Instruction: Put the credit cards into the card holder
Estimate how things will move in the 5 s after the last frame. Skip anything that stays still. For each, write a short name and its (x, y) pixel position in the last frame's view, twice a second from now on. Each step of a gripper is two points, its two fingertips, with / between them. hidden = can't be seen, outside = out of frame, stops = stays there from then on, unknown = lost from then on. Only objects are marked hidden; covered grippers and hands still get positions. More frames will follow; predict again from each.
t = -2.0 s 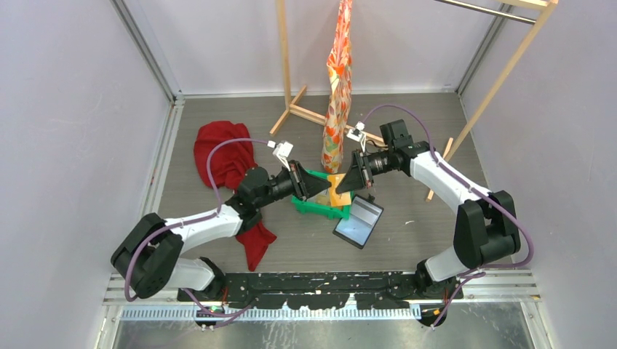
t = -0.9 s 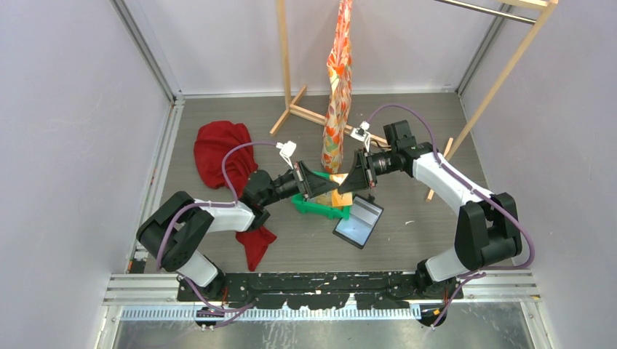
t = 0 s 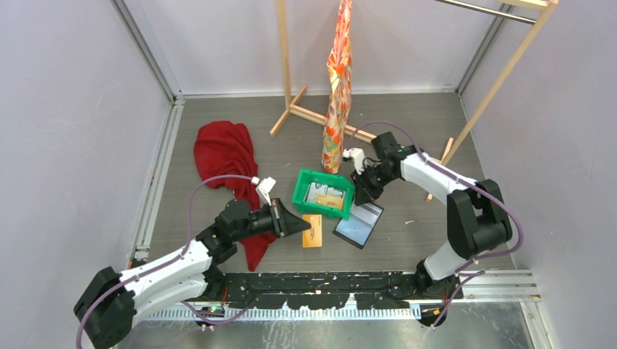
orange credit card: (312, 230) (297, 237) (304, 235) (321, 233) (330, 229) (335, 230) (345, 228) (346, 221) stops
green plastic bin with cards: (323, 194) (313, 192) (298, 188) stops
robot's left gripper: (309, 224)/(310, 224) (294, 231)/(295, 231) (295, 228)/(295, 228) (317, 226)/(317, 226) (325, 222)/(325, 221) (335, 225)/(335, 224) (341, 225)/(342, 225) (342, 214)/(343, 213) (341, 212)/(341, 212) (342, 217)/(342, 217) (338, 214)/(339, 213)
robot's right gripper: (357, 203)/(358, 203) (344, 205)/(344, 205) (330, 206)/(333, 204) (369, 203)/(379, 196) (373, 212)/(380, 208) (373, 229)/(378, 224) (375, 210)/(380, 206) (370, 207)/(376, 204) (370, 207)/(377, 204) (372, 210)/(379, 207) (370, 213)/(377, 209)

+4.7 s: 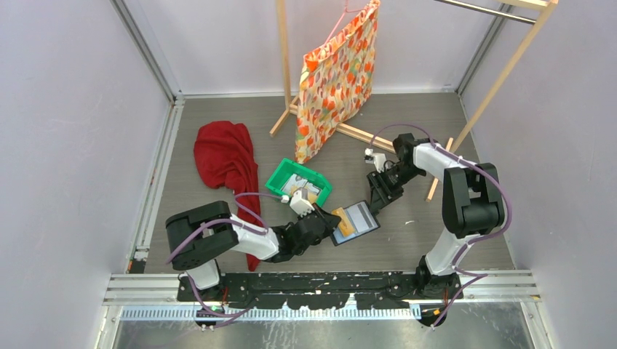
robot's left gripper: (339, 217)/(339, 216) (339, 213)/(339, 212) (339, 214)/(340, 214) (340, 214)/(341, 213) (342, 215)/(343, 215) (340, 216)/(341, 216) (343, 217)/(343, 216) (345, 219)/(345, 218) (346, 219)/(346, 219) (348, 219)/(348, 218) (350, 217)/(352, 215)

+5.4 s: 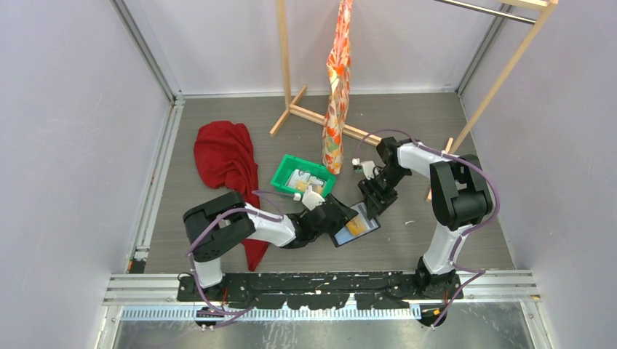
robot's left gripper: (348, 221)/(356, 213) (347, 222)/(358, 211) (346, 224)/(358, 214) (346, 223)/(357, 213) (347, 222)/(358, 211) (347, 222)/(358, 211) (348, 221)/(358, 211) (342, 223)/(353, 215) (346, 228)/(346, 227) (349, 227)/(350, 227) (352, 219)/(352, 218)
robot's right gripper: (369, 218)/(377, 214) (371, 211)/(381, 204) (370, 230)/(370, 229) (359, 241)/(359, 241) (347, 239)/(347, 239) (347, 235)/(347, 235) (357, 232)/(356, 231) (373, 211)/(373, 210) (381, 210)/(381, 210) (381, 210)/(381, 210) (377, 214)/(377, 214)

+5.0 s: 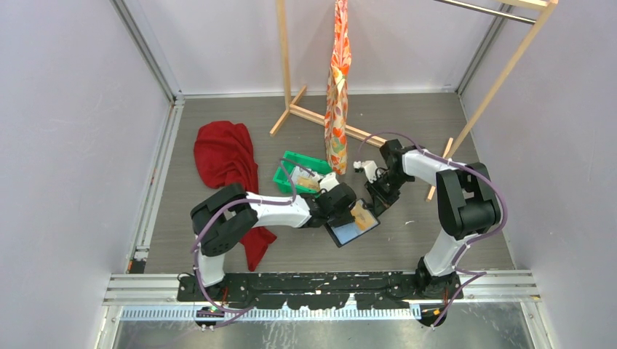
robot's left gripper: (352, 218)/(352, 218) (348, 215)/(350, 215) (312, 185)/(336, 192) (272, 179)/(297, 195) (267, 192)/(289, 211) (269, 181)/(292, 195) (282, 171)/(306, 179) (299, 181)/(318, 186) (301, 225)/(316, 223) (307, 212)/(323, 212) (300, 158)/(313, 162)
robot's right gripper: (376, 214)/(376, 214) (380, 214)/(381, 213) (387, 199)/(399, 180) (387, 201)/(401, 188) (390, 199)/(403, 190) (389, 201)/(401, 191) (389, 201)/(403, 191) (384, 202)/(398, 191) (367, 210)/(381, 197) stops

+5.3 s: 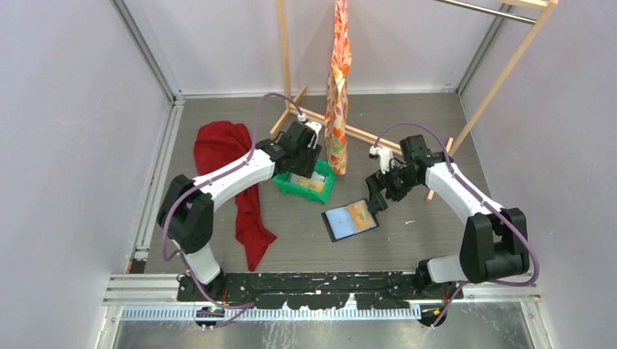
robot's left gripper: (299, 167)/(312, 172) (302, 164)/(317, 171) (298, 165)/(312, 172) (298, 164)/(307, 169) (294, 165)/(301, 168) (292, 163)/(298, 166) (294, 165)/(301, 168) (291, 166)/(298, 169) (292, 167)/(293, 167) (289, 164)/(290, 164) (286, 163)/(294, 166)

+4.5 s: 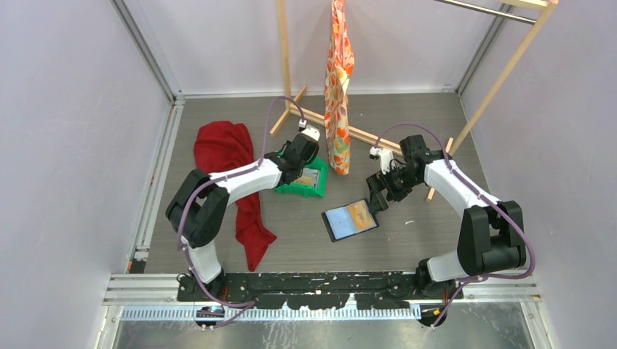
green plastic bin with cards: (300, 174) (300, 174) (298, 174) (296, 174) (295, 174) (295, 174) (295, 174) (294, 182) stops
robot's left gripper: (289, 162)/(290, 163) (285, 164)/(294, 168) (286, 165)/(290, 167) (286, 166)/(287, 166) (289, 161)/(290, 161) (298, 165)/(303, 166) (310, 183)/(311, 184) (294, 200)/(295, 200) (290, 168)/(305, 174) (280, 169)/(297, 175) (281, 170)/(294, 176)
robot's right gripper: (371, 210)/(386, 199) (371, 211)/(386, 200) (371, 211)/(386, 200) (371, 211)/(387, 200) (373, 210)/(388, 200) (365, 196)/(373, 181) (359, 198)/(369, 186) (363, 201)/(373, 189) (367, 198)/(377, 188) stops

